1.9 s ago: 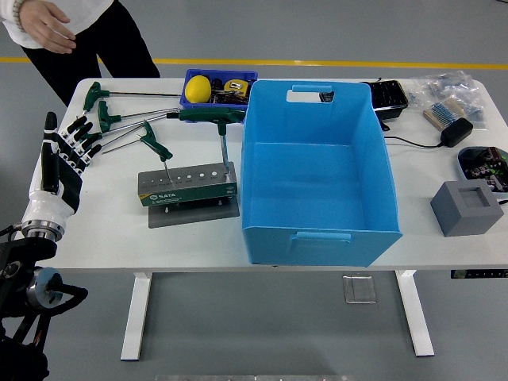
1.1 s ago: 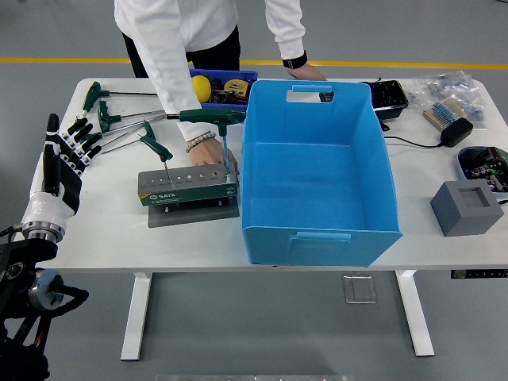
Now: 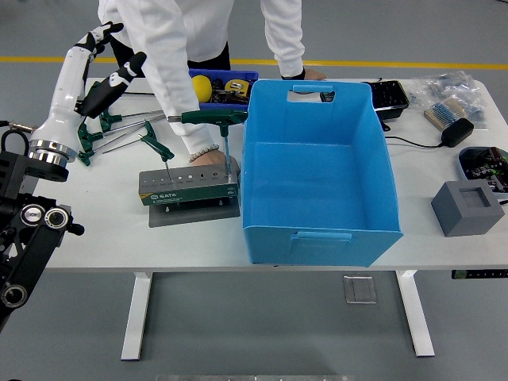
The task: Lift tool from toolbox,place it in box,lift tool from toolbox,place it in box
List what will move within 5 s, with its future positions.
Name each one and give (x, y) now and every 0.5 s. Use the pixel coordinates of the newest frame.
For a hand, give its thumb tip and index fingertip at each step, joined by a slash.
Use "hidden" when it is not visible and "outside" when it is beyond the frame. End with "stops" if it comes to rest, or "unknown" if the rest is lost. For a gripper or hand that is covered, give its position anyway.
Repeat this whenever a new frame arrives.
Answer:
large green T-handle hex key: (219, 137) (219, 137) (219, 137) (219, 137) (219, 137) (219, 137) (220, 137) (222, 137) (227, 135) (226, 132) (223, 122)
white and black robot hand: (144, 54)/(122, 26) (252, 106)/(229, 41) (247, 129)/(227, 75) (241, 144)/(221, 99) (236, 143)/(213, 105) (232, 141)/(208, 106) (233, 137)/(206, 106) (236, 138)/(208, 108) (245, 132)/(214, 106) (245, 130)/(215, 103) (239, 116)/(211, 90)
human hand with bead bracelet on the left: (238, 169)/(229, 183) (237, 169)/(228, 183) (237, 169)/(228, 183) (237, 169)/(228, 183) (237, 169)/(228, 183) (237, 169)/(228, 183) (237, 169)/(228, 183) (237, 169)/(228, 183) (231, 161)/(222, 177) (228, 159)/(222, 175) (228, 157)/(222, 172)

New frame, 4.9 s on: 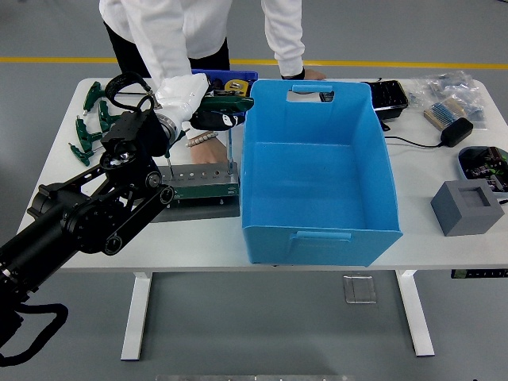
large green T-handle hex key: (225, 125) (217, 109) (220, 74) (238, 59) (306, 122) (333, 176) (366, 199) (384, 206) (385, 202) stops
white and black robot hand: (243, 119)/(214, 94) (224, 102)/(201, 76) (231, 66)/(206, 38) (253, 51)/(226, 21) (321, 118)/(300, 85) (349, 177)/(337, 141) (355, 181)/(346, 136) (334, 161)/(327, 115) (274, 132)/(261, 88) (231, 155)/(225, 109) (204, 187)/(207, 144)
human hand with bead bracelet on the left: (228, 157)/(222, 172) (227, 158)/(222, 172) (227, 157)/(224, 170) (222, 156)/(218, 170) (196, 156)/(190, 173) (195, 159)/(188, 175) (197, 160)/(189, 175) stops

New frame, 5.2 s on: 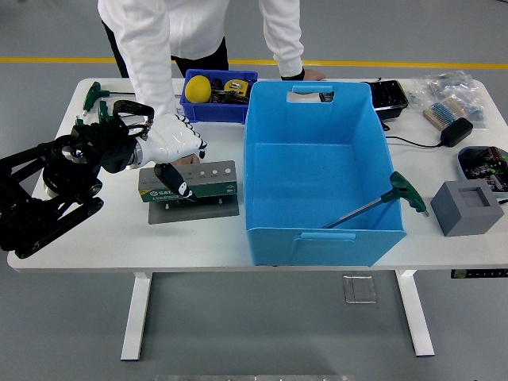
large green T-handle hex key: (385, 201) (384, 200) (384, 200) (384, 200) (384, 200) (384, 200) (384, 200) (383, 200) (321, 160) (316, 178) (316, 177)
small green T-handle hex key: (163, 156) (163, 156) (163, 156) (163, 159) (161, 160) (161, 157) (164, 145) (174, 134) (195, 92) (274, 130) (269, 197)
grey and green SATA tool rack: (190, 191) (190, 191) (190, 191) (190, 191) (188, 192) (188, 193) (193, 190) (200, 185) (200, 185) (199, 187) (193, 184)
white and black robot hand: (196, 199)/(202, 157) (183, 197)/(182, 160) (175, 199)/(167, 167) (171, 202)/(165, 171) (174, 201)/(162, 172) (173, 193)/(160, 165) (176, 170)/(164, 148) (187, 148)/(171, 130) (211, 112)/(190, 94) (290, 151)/(268, 133) (290, 193)/(275, 167)
human hand with bead bracelet on the left: (199, 161)/(190, 174) (199, 161)/(190, 174) (198, 161)/(190, 174) (198, 161)/(190, 174) (196, 162)/(187, 174) (194, 160)/(190, 171) (196, 153)/(193, 167) (141, 84)/(121, 93) (129, 65)/(116, 78) (166, 156)/(154, 161) (143, 135)/(140, 149)
human hand with watch and ring on the right: (295, 80)/(319, 85) (295, 80)/(319, 85) (295, 80)/(319, 85) (295, 80)/(319, 85) (295, 80)/(319, 85) (295, 80)/(319, 85) (341, 39)/(356, 36) (399, 175)/(404, 194) (299, 132)/(311, 139) (303, 155)/(314, 160) (295, 29)/(305, 25)

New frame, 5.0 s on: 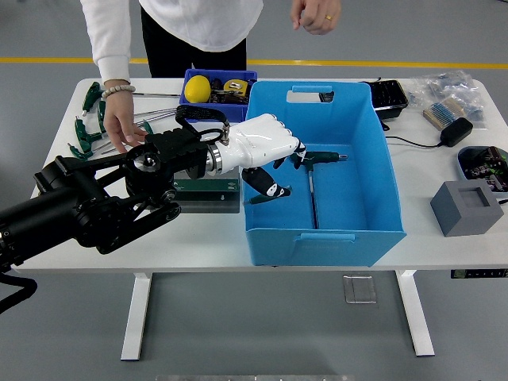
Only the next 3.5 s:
small green T-handle hex key: (269, 197) (270, 216) stops
white and black robot hand: (290, 193)/(275, 167) (283, 206)/(293, 164) (277, 149)/(274, 100) (191, 91)/(180, 70) (135, 88)/(142, 95) (121, 87)/(141, 94) (118, 92)/(136, 98) (119, 94)/(138, 100)
human hand with bead bracelet on the left: (143, 135)/(140, 149) (32, 5)/(25, 11) outside outside outside outside outside outside
human hand with watch and ring on the right: (295, 29)/(305, 25) (37, 10)/(45, 17) outside outside outside outside outside outside

